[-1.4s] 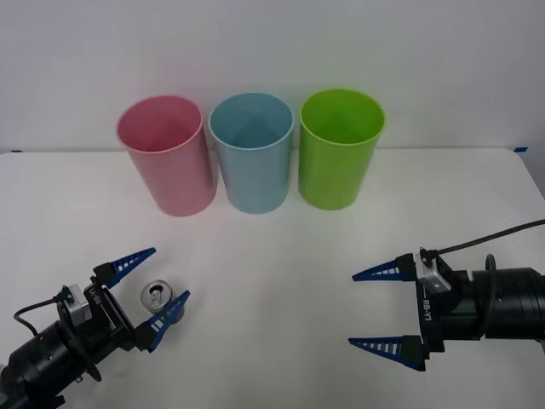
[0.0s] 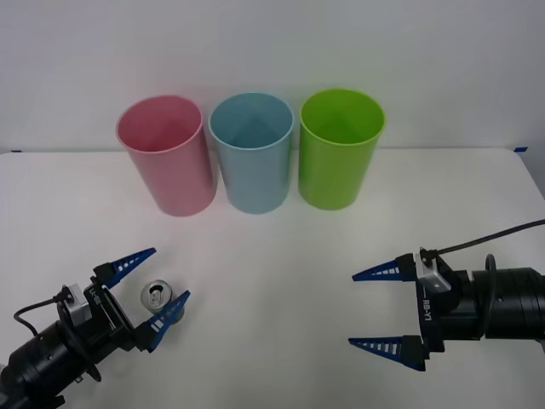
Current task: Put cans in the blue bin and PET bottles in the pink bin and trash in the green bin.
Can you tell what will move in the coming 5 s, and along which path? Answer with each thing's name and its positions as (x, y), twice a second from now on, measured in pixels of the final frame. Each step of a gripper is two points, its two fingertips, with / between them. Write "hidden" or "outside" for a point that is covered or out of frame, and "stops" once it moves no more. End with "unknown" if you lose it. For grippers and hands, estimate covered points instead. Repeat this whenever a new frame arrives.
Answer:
robot's left gripper: (186, 292)/(155, 252) (186, 292)/(155, 252) (185, 290)/(156, 253) (172, 272)/(168, 267) (170, 269)/(170, 269) (175, 275)/(166, 263) (187, 290)/(155, 250) (186, 289)/(154, 250) (174, 291)/(144, 250) (158, 298)/(129, 256) (149, 306)/(121, 263)

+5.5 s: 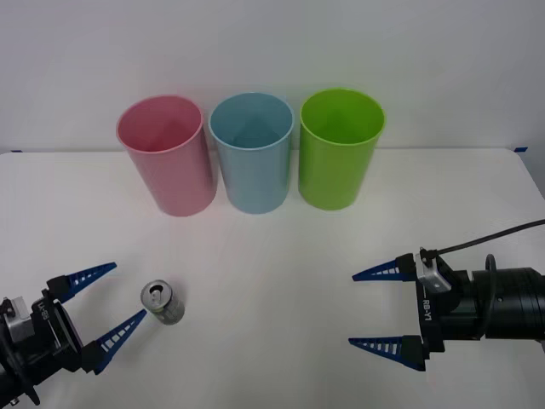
robot's left gripper: (143, 311)/(115, 267) (142, 320)/(115, 275) (144, 328)/(118, 282) (152, 328)/(125, 285) (158, 322)/(131, 282) (172, 319)/(145, 279) (181, 318)/(155, 277) (190, 313)/(164, 273) (192, 311)/(166, 271) (186, 303)/(171, 279) (179, 290)/(177, 287)

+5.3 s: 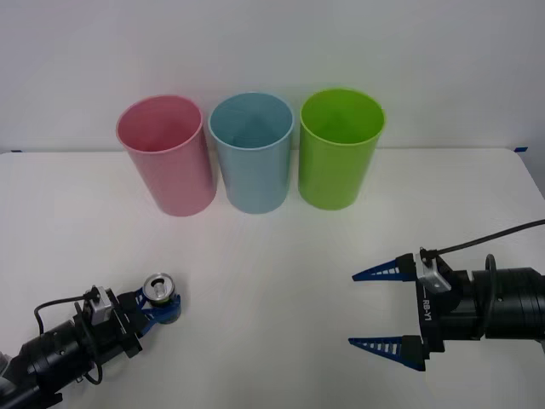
black drink can: (163, 298) (156, 290) (149, 282) (138, 274) (121, 267) (117, 253) (117, 236) (128, 212) (147, 188) (157, 166) (180, 138)
robot's left gripper: (179, 290)/(177, 287) (179, 288)/(177, 285) (172, 277)/(170, 274) (149, 264)/(147, 262) (132, 259)/(130, 256) (136, 242)/(134, 239) (136, 225)/(133, 222) (146, 201)/(143, 198) (166, 176)/(163, 173) (175, 153)/(171, 151) (193, 128)/(190, 126)

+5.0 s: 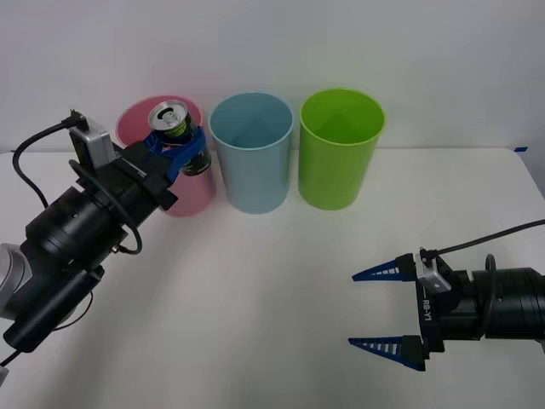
black drink can: (180, 138) (194, 113) (206, 96) (217, 82) (228, 67) (235, 63) (241, 62) (243, 63) hidden hidden hidden
robot's left gripper: (193, 128)/(190, 126) (208, 100)/(205, 98) (217, 82)/(213, 81) (229, 63)/(225, 62) (240, 53)/(237, 51) (250, 51)/(246, 49) (254, 49)/(250, 48) (258, 51)/(250, 48) (278, 57)/(231, 42) stops

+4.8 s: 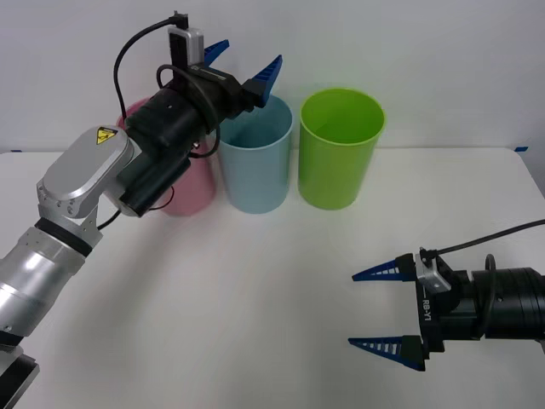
robot's left gripper: (279, 57)/(231, 42) (271, 66)/(225, 50) (256, 75)/(213, 60) (233, 88)/(191, 69) (189, 115)/(150, 90) (156, 146)/(119, 115) (136, 183)/(103, 149) (126, 231)/(97, 189) (114, 280)/(88, 230) (106, 312)/(77, 259) (96, 344)/(66, 289)

